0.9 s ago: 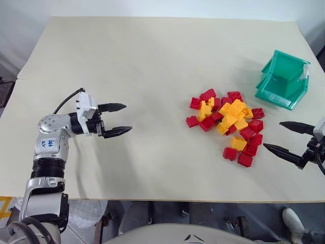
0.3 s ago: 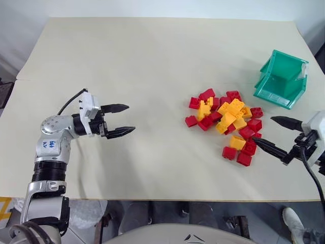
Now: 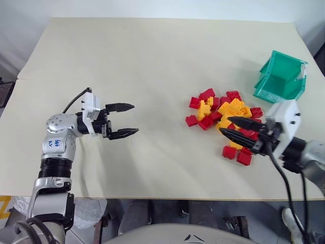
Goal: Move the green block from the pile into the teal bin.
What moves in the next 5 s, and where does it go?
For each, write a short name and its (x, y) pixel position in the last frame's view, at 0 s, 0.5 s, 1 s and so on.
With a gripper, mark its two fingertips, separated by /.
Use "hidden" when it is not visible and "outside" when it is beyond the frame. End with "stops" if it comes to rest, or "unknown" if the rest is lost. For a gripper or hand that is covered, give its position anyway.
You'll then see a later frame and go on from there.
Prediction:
green block: hidden hidden (228, 115) (228, 115) (228, 115) (226, 114) (225, 112) (224, 109) (247, 100) (269, 90) (279, 87)
small yellow block: (238, 105) (238, 105) (244, 88) (242, 88) (240, 87) (240, 87) stops
long yellow block: (230, 110) (230, 109) (243, 100) (244, 100) (245, 101) (244, 100) (244, 98) hidden hidden (244, 98) (244, 98)
small yellow block: (229, 119) (229, 117) (247, 113) (248, 115) (249, 116) hidden hidden hidden hidden (249, 113) (249, 113)
left gripper: (135, 107)/(139, 130) (140, 110)/(141, 136) (144, 108)/(145, 135) (146, 106)/(147, 132) (147, 104)/(149, 129) (149, 105)/(151, 131) (152, 106)/(153, 133) (152, 108)/(153, 134) (169, 94)/(174, 119) (185, 79)/(194, 104) (186, 74)/(197, 98)
right gripper: (227, 118)/(219, 129) (206, 119)/(205, 121) (245, 101)/(243, 103) (285, 114)/(271, 126) (311, 116)/(286, 134) (278, 112)/(259, 128) (245, 109)/(232, 123) (223, 104)/(212, 116) (246, 86)/(239, 96) (270, 68)/(265, 76) (274, 55)/(273, 63)

